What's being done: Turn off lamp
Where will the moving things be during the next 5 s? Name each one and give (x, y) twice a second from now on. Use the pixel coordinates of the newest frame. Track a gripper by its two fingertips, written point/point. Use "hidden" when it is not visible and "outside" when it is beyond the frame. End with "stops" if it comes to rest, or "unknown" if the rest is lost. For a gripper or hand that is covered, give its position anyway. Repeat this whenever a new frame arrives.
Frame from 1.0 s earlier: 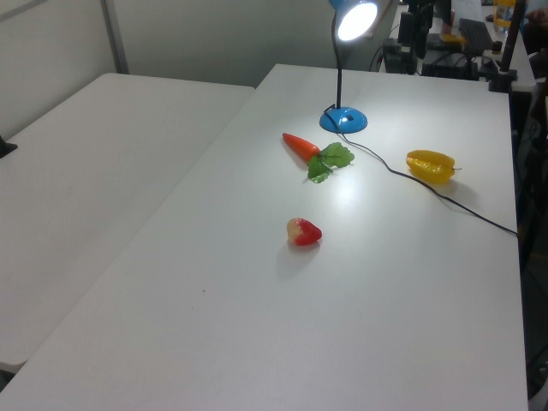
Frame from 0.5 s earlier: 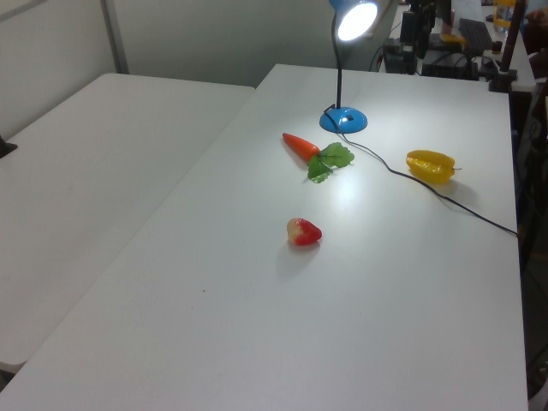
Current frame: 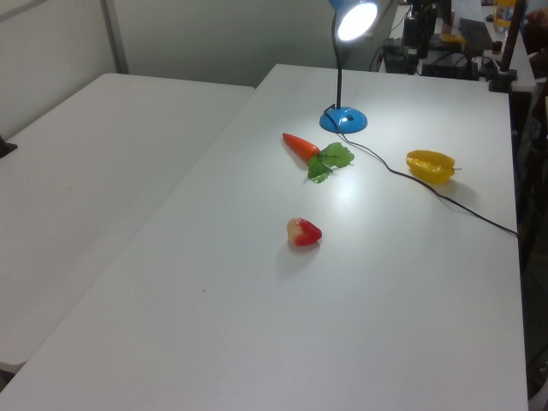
gripper: (422, 57)/(413, 64) (418, 61)/(418, 62) (408, 73)/(408, 73) (393, 90)/(393, 90) (374, 96)/(374, 96) (365, 97)/(365, 97) (358, 109)/(358, 109) (352, 113)/(352, 113) (351, 115)/(351, 115) (351, 118)/(351, 118) (352, 119)/(352, 119)

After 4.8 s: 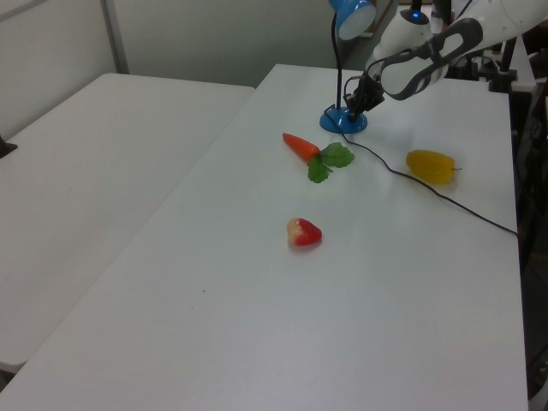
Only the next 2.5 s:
gripper: (352, 119)/(352, 119) (352, 120)/(352, 120) (358, 113)/(358, 113) (383, 91)/(382, 92) (408, 67)/(398, 75) (412, 61)/(399, 71)

